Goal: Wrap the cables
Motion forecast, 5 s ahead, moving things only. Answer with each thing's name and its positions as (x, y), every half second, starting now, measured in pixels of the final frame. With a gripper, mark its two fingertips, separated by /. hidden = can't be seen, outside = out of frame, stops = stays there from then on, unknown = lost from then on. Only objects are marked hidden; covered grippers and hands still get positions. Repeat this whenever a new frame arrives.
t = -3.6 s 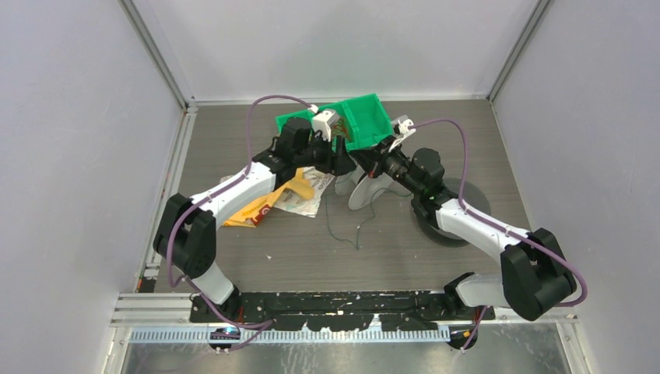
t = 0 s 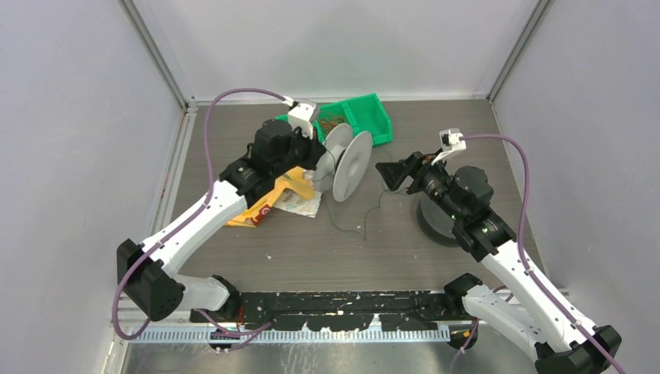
white plastic spool: (343, 162) (323, 147) (314, 142) (312, 142) (311, 142) (311, 142) (308, 146) (304, 154) (307, 178) (304, 192) (301, 164)
thin green cable: (357, 207) (356, 196) (358, 189) (359, 187) (359, 187) (359, 187) (355, 185) (354, 184) (377, 180) (388, 172) (390, 173)
robot's left gripper: (323, 148)/(324, 148) (296, 123)/(297, 123) (293, 129)/(295, 129) (292, 129)/(293, 129) (290, 128)/(292, 128) (290, 129)/(291, 129) (288, 131)/(289, 131) (286, 137)/(287, 138) (296, 163)/(298, 164) (290, 168)/(292, 169) (276, 142)/(277, 142)
robot's right gripper: (378, 164)/(398, 161) (341, 217)/(360, 204) (328, 226)/(342, 214) (326, 213)/(333, 207) (330, 211)/(332, 210) (331, 215)/(335, 212) (341, 206)/(341, 206) (361, 185)/(361, 185) (402, 136)/(402, 136) (415, 149)/(415, 149) (421, 173)/(421, 173)

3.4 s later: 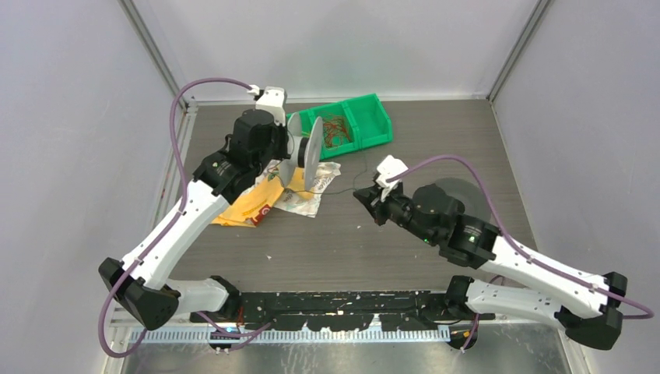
white plastic spool: (303, 151) (307, 174) (306, 196) (301, 168) (298, 141) (285, 128) (268, 122) (274, 130) (289, 145) (309, 165) (333, 184)
thin green cable: (349, 183) (375, 181) (388, 172) (389, 173) (391, 174) (375, 182) (350, 192) (342, 200) (343, 204) (366, 201) (405, 196)
robot's left gripper: (284, 136)/(286, 137) (296, 158)/(297, 159) (294, 172)/(295, 173) (275, 142)/(276, 143) (267, 129)/(268, 129) (253, 110)/(254, 109) (236, 121)/(236, 120) (233, 125)/(234, 124) (260, 134)/(261, 134) (302, 152)/(304, 152) (319, 165)/(320, 165)
robot's right gripper: (356, 191)/(356, 191) (396, 140)/(396, 140) (417, 142)/(417, 142) (418, 172)/(418, 172) (433, 181)/(433, 181) (396, 208)/(396, 208) (371, 231)/(371, 231) (360, 246)/(360, 246) (351, 235)/(351, 235) (409, 214)/(409, 214) (434, 194)/(434, 194)

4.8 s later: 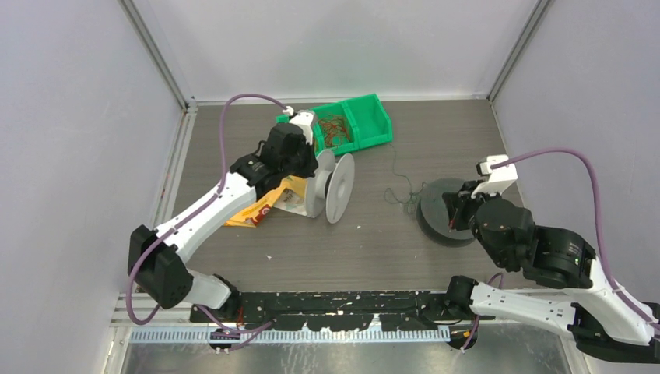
thin green cable: (404, 192) (405, 205) (404, 206) (403, 206) (403, 206) (402, 206) (408, 209) (411, 211) (409, 212) (406, 209) (401, 201)
robot's left gripper: (315, 164)/(316, 165) (326, 160)/(327, 161) (336, 166)/(337, 167) (339, 162)/(340, 163) (333, 154)/(338, 163) (330, 126)/(342, 138) (350, 141)/(362, 153) (387, 179)/(397, 192) (401, 189)/(404, 193) (392, 174)/(393, 175) (382, 148)/(383, 149)
robot's right gripper: (444, 194)/(444, 194) (420, 193)/(420, 193) (421, 192)/(421, 192) (419, 193)/(419, 193) (418, 194)/(418, 194) (418, 190)/(418, 190) (434, 170)/(434, 170) (420, 167)/(420, 167) (427, 165)/(427, 165) (419, 178)/(446, 173) (390, 187)/(420, 175)

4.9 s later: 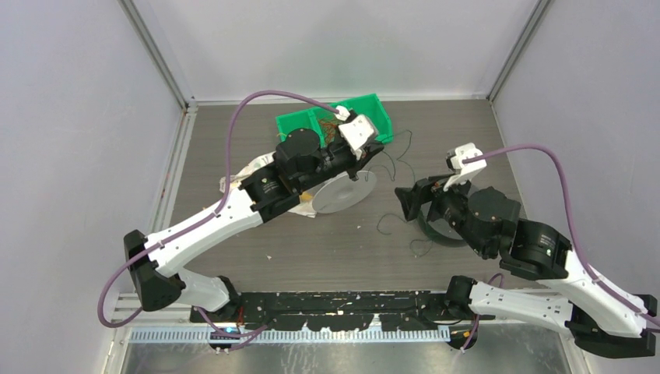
thin green cable: (401, 199) (400, 209) (398, 218) (397, 218) (396, 217) (394, 217) (393, 215) (392, 211) stops
robot's left gripper: (383, 146)/(384, 147) (379, 165)/(380, 166) (376, 175)/(376, 176) (376, 177)/(376, 178) (369, 181)/(369, 182) (366, 190)/(367, 191) (360, 169)/(366, 191) (323, 152)/(349, 175) (338, 180)/(360, 190) (350, 184)/(362, 190) (355, 190)/(361, 193)
robot's right gripper: (395, 188)/(425, 177) (403, 171)/(431, 155) (383, 173)/(403, 155) (385, 166)/(394, 157) (382, 182)/(394, 166) (377, 171)/(379, 168) (394, 171)/(394, 171) (399, 167)/(399, 167) (395, 161)/(395, 161) stops

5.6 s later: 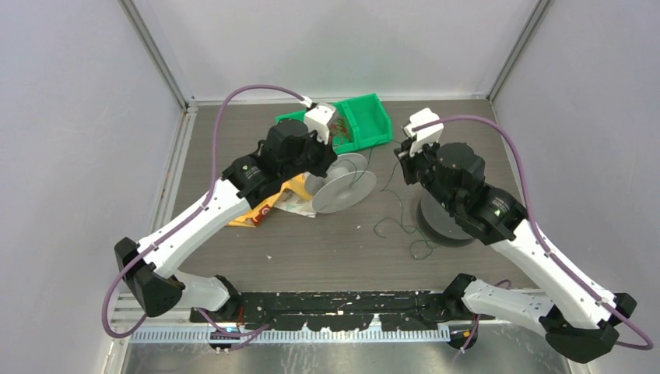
robot's left gripper: (334, 155)/(335, 156) (328, 153)/(329, 153) (332, 159)/(337, 161) (320, 152)/(343, 163) (312, 154)/(335, 165) (316, 160)/(338, 171) (316, 160)/(337, 171) (320, 160)/(339, 167) (322, 161)/(340, 168) (320, 157)/(337, 168) (327, 156)/(341, 166)
robot's right gripper: (398, 149)/(398, 149) (402, 128)/(402, 128) (395, 130)/(395, 130) (383, 131)/(383, 131) (381, 129)/(381, 129) (380, 127)/(380, 127) (371, 133)/(371, 133) (361, 139)/(361, 139) (356, 140)/(356, 140) stops

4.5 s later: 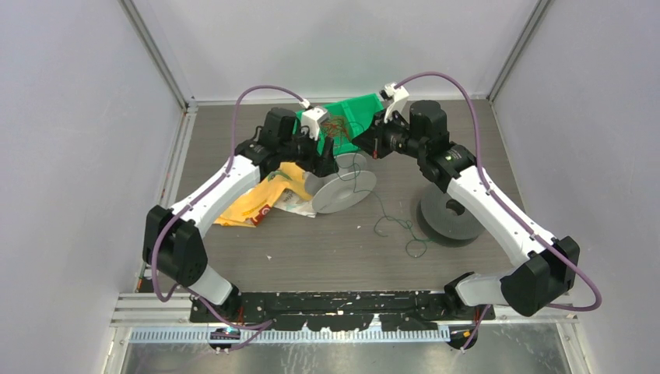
white plastic spool: (340, 183) (340, 183) (340, 183) (341, 183) (343, 183) (339, 186) (325, 180) (315, 169) (311, 159) (310, 153) (308, 126)
thin green cable: (383, 205) (383, 205) (383, 205) (382, 205) (382, 205) (384, 200) (389, 208) (392, 217) (390, 218) (386, 218) (381, 223)
robot's left gripper: (320, 158)/(338, 169) (327, 155)/(341, 166) (330, 159)/(341, 168) (332, 158)/(340, 164) (336, 159)/(338, 161) (333, 161)/(333, 162) (310, 156)/(311, 156) (298, 142)/(299, 142) (291, 131)/(292, 132) (288, 127)/(289, 127) (276, 102)/(277, 101)
robot's right gripper: (353, 141)/(353, 141) (353, 140)/(353, 140) (352, 140)/(352, 140) (352, 140)/(352, 140) (352, 140)/(352, 140) (361, 144)/(361, 144) (377, 157)/(390, 154) (368, 173)/(381, 170) (346, 184)/(359, 178) (356, 184)/(356, 184) (355, 230)/(355, 230)

